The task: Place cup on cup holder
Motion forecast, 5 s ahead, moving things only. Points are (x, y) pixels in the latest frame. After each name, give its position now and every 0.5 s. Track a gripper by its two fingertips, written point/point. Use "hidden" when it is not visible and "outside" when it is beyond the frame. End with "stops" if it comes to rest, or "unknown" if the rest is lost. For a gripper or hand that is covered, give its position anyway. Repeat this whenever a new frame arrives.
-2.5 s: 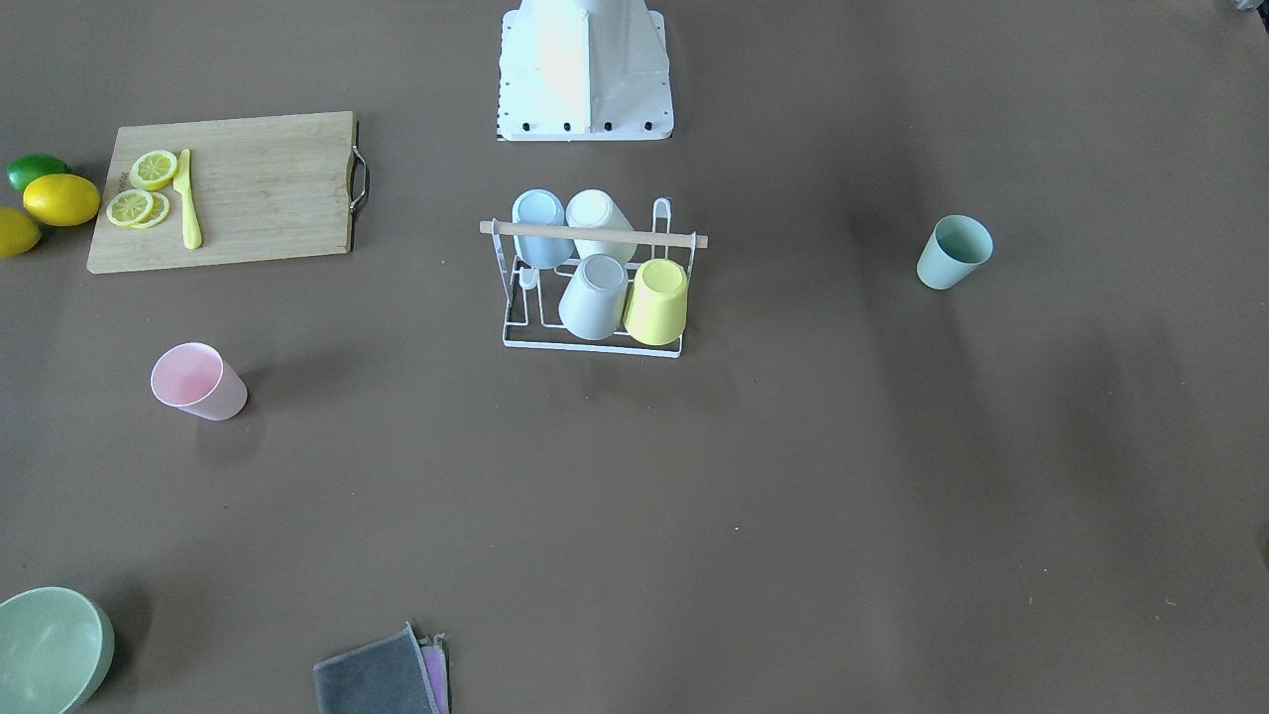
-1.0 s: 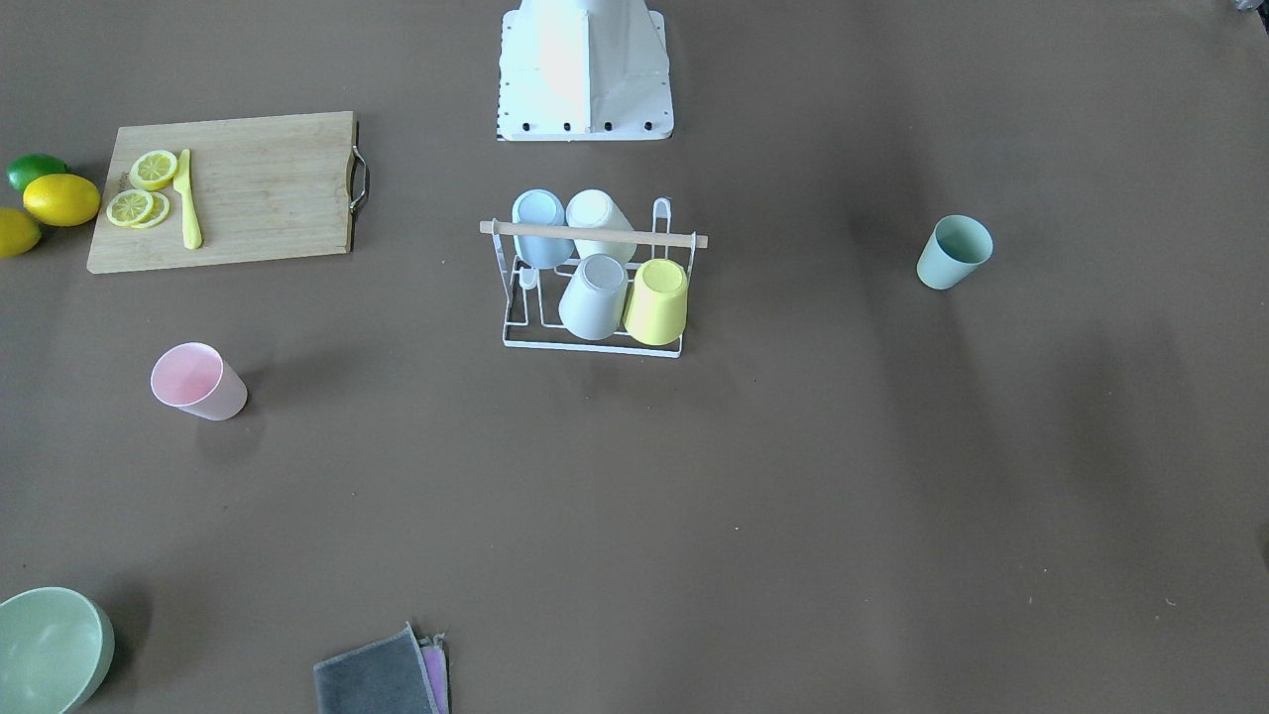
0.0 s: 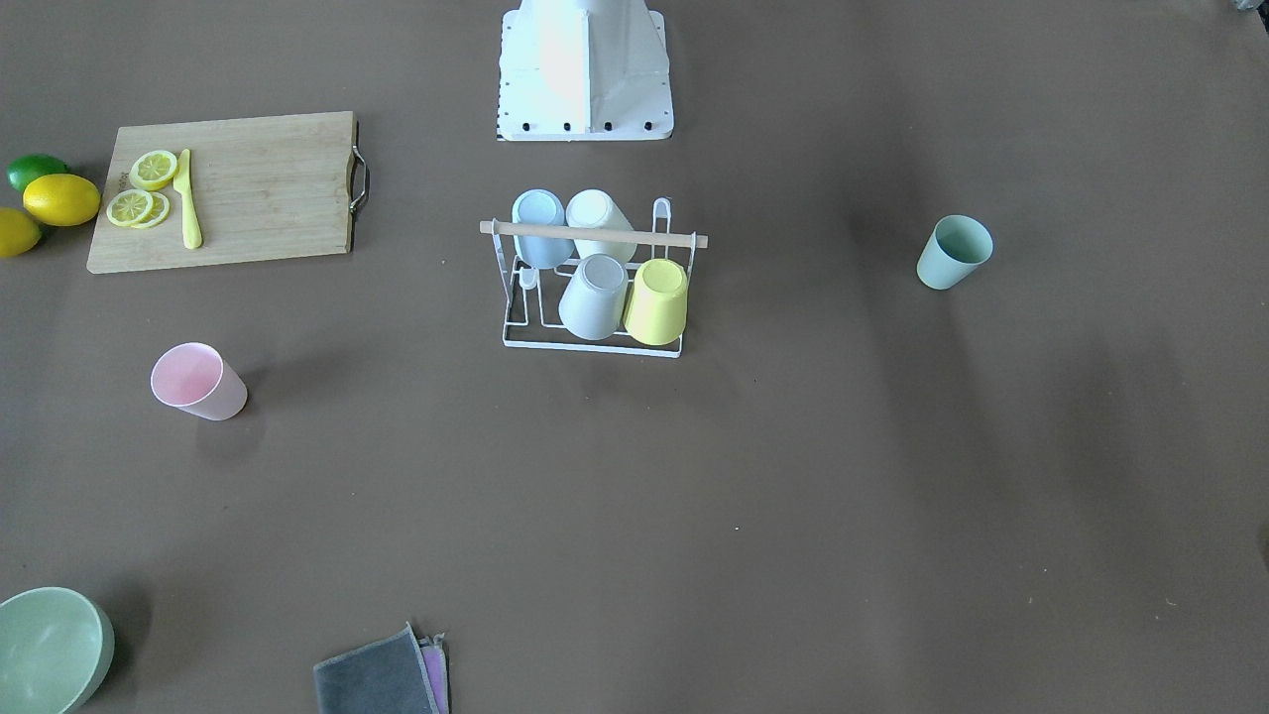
robot's left gripper: outside outside outside outside outside outside outside outside/(1211, 222) (1189, 260)/(1121, 246) (1129, 280)/(1059, 263) (1055, 278)/(986, 259)
robot's right gripper: outside outside outside outside outside (100, 388)/(1, 406) (185, 402)/(91, 420) (202, 419)/(110, 439) (223, 425)/(134, 445) (251, 414)/(167, 432) (258, 420)/(178, 442)

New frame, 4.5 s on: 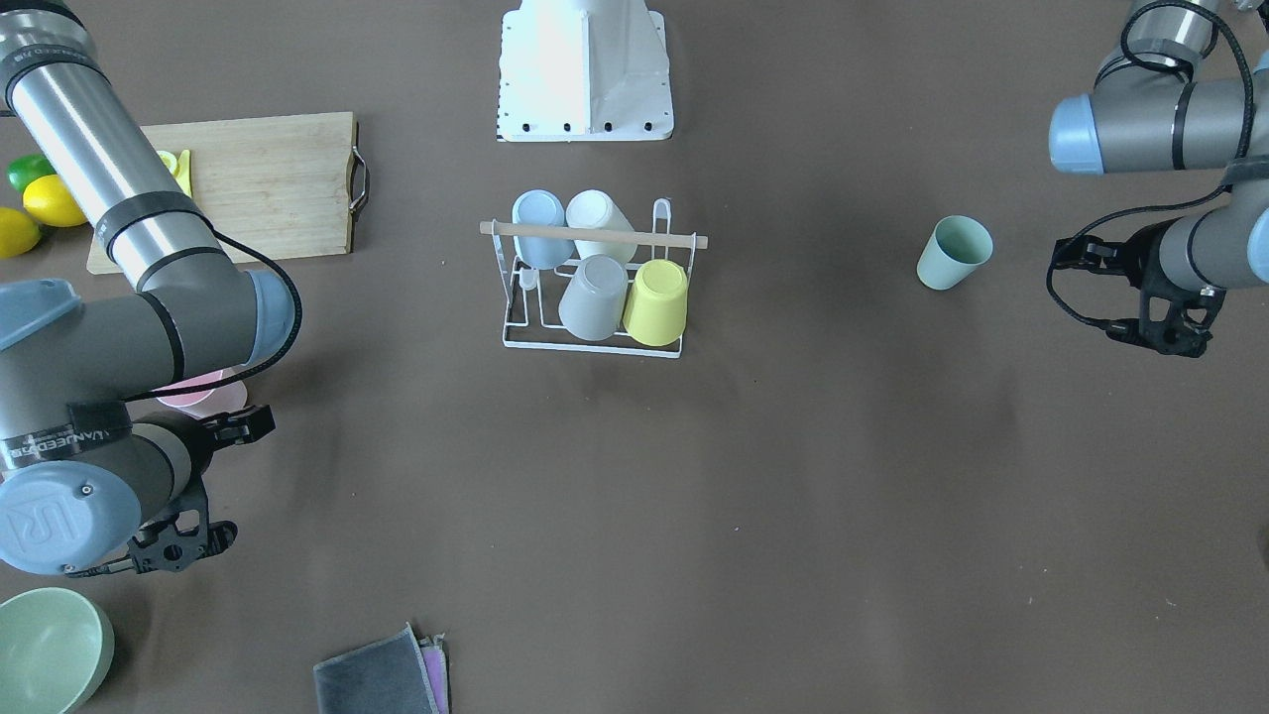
robot's left gripper: (1125, 280)/(1055, 264) (1045, 278)/(977, 259) (987, 278)/(924, 253) (979, 286)/(918, 259) (972, 279)/(912, 252) (983, 272)/(923, 244) (978, 270)/(920, 241) (984, 275)/(927, 243) (984, 267)/(927, 236) stops
robot's right gripper: (252, 414)/(169, 433) (258, 420)/(178, 444) (251, 422)/(172, 448) (245, 411)/(168, 440) (248, 403)/(174, 434) (248, 399)/(174, 431) (247, 390)/(174, 420) (252, 378)/(178, 408) (254, 372)/(180, 401) stops

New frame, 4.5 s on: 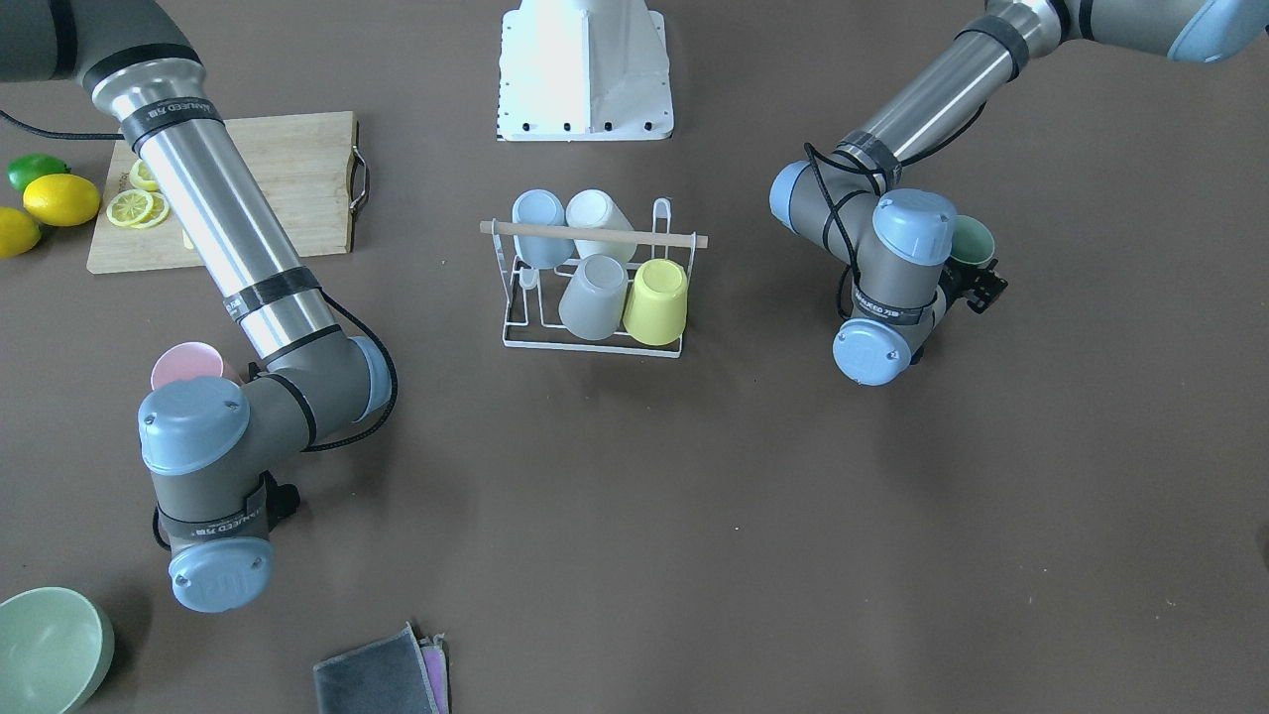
pink cup: (198, 381) (195, 379) (192, 378) (187, 381) (188, 389) (232, 392) (275, 394) (316, 395) (340, 384) (366, 368) (406, 334)
mint green cup: (954, 252) (955, 250) (955, 249) (956, 247) (958, 246) hidden hidden hidden hidden (925, 257) (855, 219)
robot's left gripper: (987, 265)/(931, 233) (989, 266)/(933, 233) (989, 263)/(933, 230) (991, 259)/(936, 227) (992, 256)/(939, 225) (988, 250)/(946, 226) (995, 252)/(952, 228) (1027, 274)/(979, 250) (1019, 270)/(970, 244) (951, 282)/(900, 256) (874, 270)/(825, 233)
robot's right gripper: (252, 368)/(179, 397) (249, 368)/(180, 395) (238, 371)/(182, 392) (238, 374)/(176, 398) (226, 371)/(156, 402) (221, 347)/(154, 386) (258, 346)/(199, 386) (351, 381)/(295, 425) (398, 387)/(345, 438) (398, 355)/(351, 411) (407, 310)/(365, 369)

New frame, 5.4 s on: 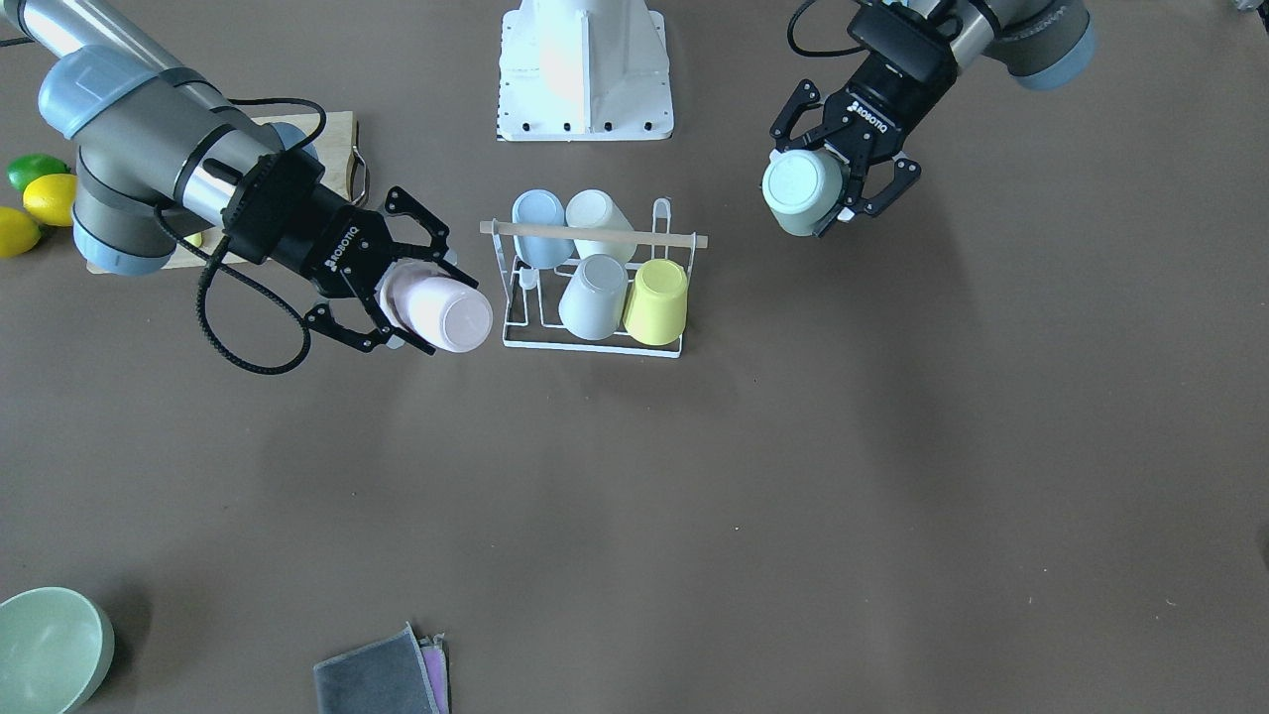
pink cup: (436, 307) (459, 290) (481, 272) (503, 254) (506, 254) (508, 254) (513, 257) (519, 265) (525, 272) (524, 263) (524, 257)
mint green cup: (803, 190) (769, 176) (735, 162) (701, 147) (688, 158) (675, 169) (669, 179) (672, 189) (674, 199) (669, 215) (664, 230)
robot's left gripper: (811, 237)/(764, 198) (753, 189)/(708, 154) (729, 176)/(681, 147) (711, 188)/(661, 161) (697, 199)/(647, 173) (688, 208)/(637, 183) (686, 220)/(635, 194) (690, 233)/(640, 208) (688, 238)/(637, 212) (686, 235)/(636, 209) (697, 232)/(630, 197)
robot's right gripper: (475, 294)/(437, 353) (525, 249)/(492, 311) (531, 235)/(506, 299) (539, 234)/(519, 296) (549, 228)/(533, 289) (547, 230)/(532, 291) (540, 235)/(524, 298) (549, 248)/(532, 310) (559, 251)/(543, 311) (559, 241)/(544, 301) (552, 236)/(538, 295)

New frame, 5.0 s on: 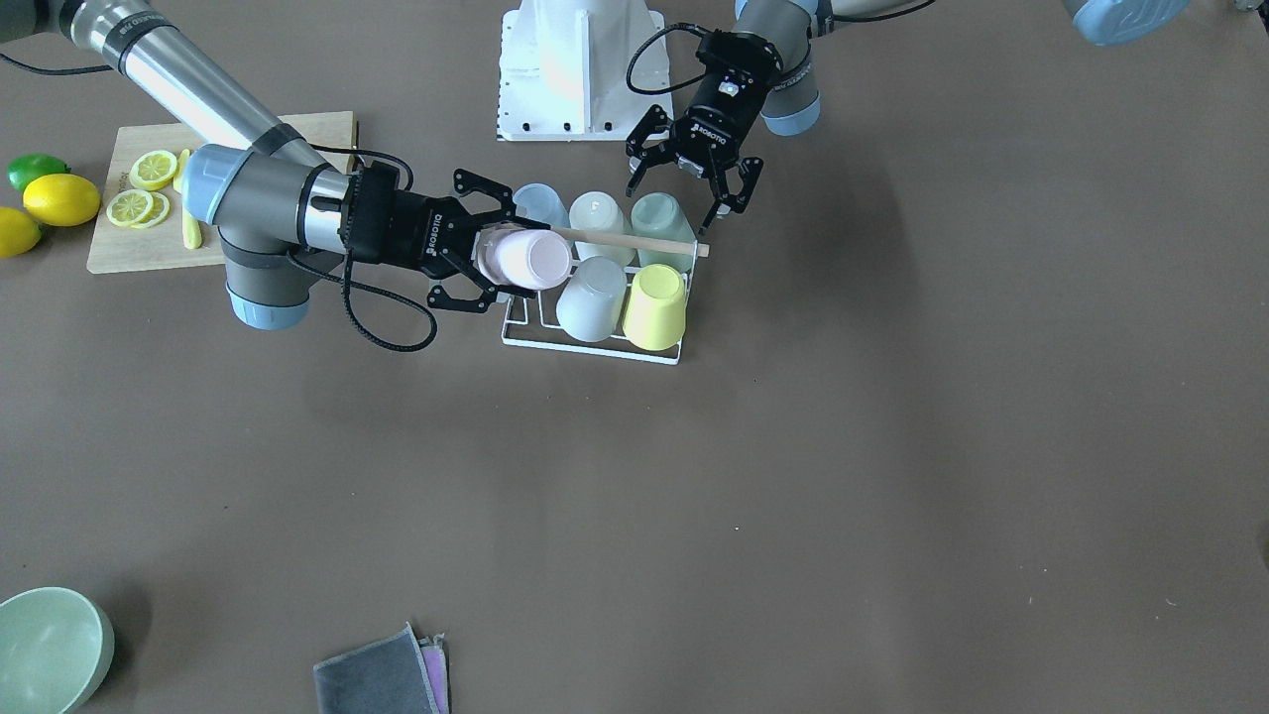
pink cup: (523, 256) (525, 269) (527, 283) stops
robot's left gripper: (697, 232)/(630, 197) (710, 220)/(641, 182) (759, 185)/(689, 142) (805, 255)/(734, 214) (914, 325)/(838, 287) (1099, 334)/(1014, 317) outside/(1212, 279) outside/(1261, 228) outside/(1267, 206) outside outside
robot's right gripper: (553, 236)/(539, 296) (548, 233)/(535, 293) (542, 227)/(527, 297) (527, 223)/(509, 306) (462, 309)/(423, 392) (387, 437)/(317, 503) (286, 470)/(198, 506) (162, 466)/(59, 490) (7, 413)/outside outside outside

